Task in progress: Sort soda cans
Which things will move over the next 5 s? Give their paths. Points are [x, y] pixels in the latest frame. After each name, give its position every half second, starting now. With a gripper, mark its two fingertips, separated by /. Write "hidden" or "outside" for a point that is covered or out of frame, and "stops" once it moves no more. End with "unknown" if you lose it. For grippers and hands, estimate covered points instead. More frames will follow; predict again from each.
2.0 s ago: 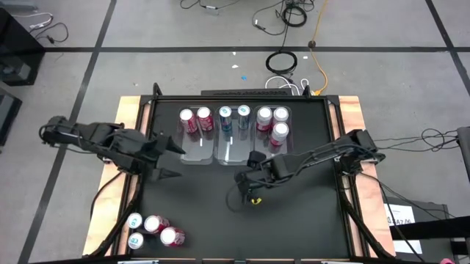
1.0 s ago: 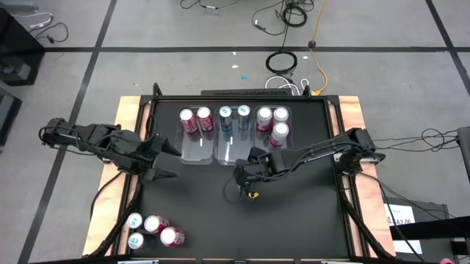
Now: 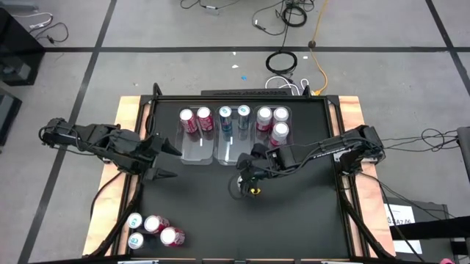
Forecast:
pink soda can: [245, 185] [245, 185] [245, 185] [246, 175] [249, 159] [261, 147] [261, 141] [261, 138] [262, 136] stops
right gripper: [239, 177]/[246, 195] [239, 178]/[246, 195] [239, 180]/[247, 196] [243, 171]/[250, 187] [248, 155]/[256, 171] [258, 140]/[264, 156] [257, 134]/[261, 150] [257, 132]/[261, 148] [258, 130]/[261, 146] [259, 131]/[266, 148] [261, 133]/[272, 150]

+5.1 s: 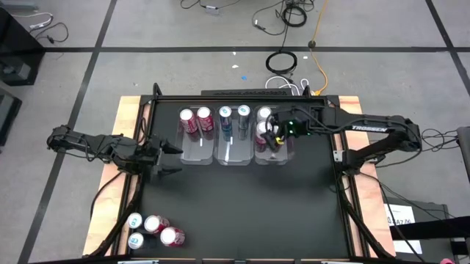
red soda can: [173, 236] [173, 236] [173, 236] [173, 236] [173, 236] [173, 236] [173, 236] [173, 236] [173, 236] [184, 223] [195, 177]
left gripper: [184, 152]/[183, 169] [186, 151]/[187, 169] [188, 150]/[190, 169] [186, 181]/[178, 196] [181, 219]/[162, 228] [181, 231]/[162, 244] [181, 231]/[163, 246] [179, 231]/[165, 245] [178, 230]/[167, 245] [188, 217]/[178, 232] [199, 173]/[190, 187]
right gripper: [261, 133]/[273, 150] [263, 154]/[274, 170] [265, 175]/[275, 190] [265, 182]/[275, 196] [264, 184]/[275, 198] stops

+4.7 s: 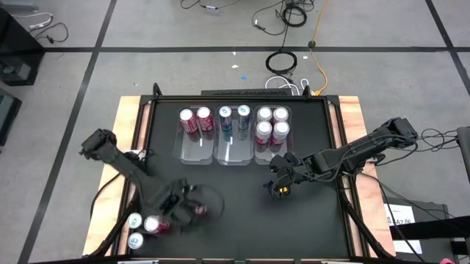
red soda can: [195, 210] [195, 154] [191, 135] [190, 136] [189, 136] [189, 135] [189, 135] [188, 132] stops
left gripper: [198, 205]/[189, 219] [201, 153]/[191, 166] [198, 133]/[190, 147] [196, 134]/[190, 148] [195, 134]/[189, 148] [196, 133]/[189, 148] [198, 131]/[188, 148] [199, 126]/[189, 144] [187, 144]/[176, 161] [179, 194]/[166, 209] [172, 220]/[154, 233]

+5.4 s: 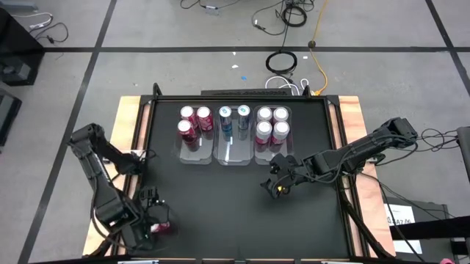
red soda can: [156, 224] [156, 224] [156, 224] [156, 224] [158, 225] [167, 223] [201, 189] [206, 147] [205, 136] [204, 134] [203, 133]
left gripper: [164, 219]/[146, 235] [163, 219]/[147, 235] [162, 219]/[150, 234] [162, 219]/[151, 233] [162, 219]/[151, 234] [169, 216]/[160, 232] [200, 183]/[195, 201] [209, 143]/[203, 159] [209, 133]/[203, 149] [208, 131]/[203, 146] [208, 130]/[203, 144]

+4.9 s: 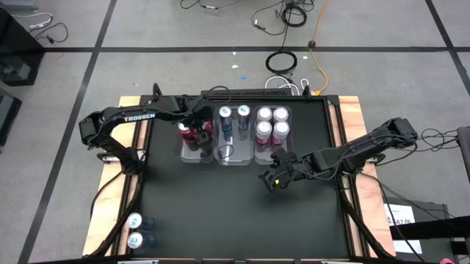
left gripper: [208, 130]/[203, 144] [208, 130]/[203, 144] [211, 128]/[205, 145] [209, 122]/[203, 139] [196, 151]/[188, 167] [174, 188]/[162, 203] [154, 215]/[136, 227] [148, 219]/[130, 231] [146, 218]/[131, 231] [145, 217]/[133, 231] [144, 217]/[135, 230]

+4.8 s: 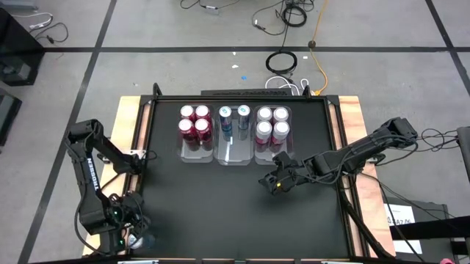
slim blue can: [140, 221] [140, 221] [148, 220] [191, 188] [220, 132] [224, 134] stops
left gripper: [144, 217]/[135, 230] [144, 217]/[136, 230] [151, 213]/[143, 227] [187, 182]/[181, 197] [215, 127]/[210, 142] [225, 130]/[221, 144] [230, 131]/[227, 144] [230, 129]/[226, 141] stops

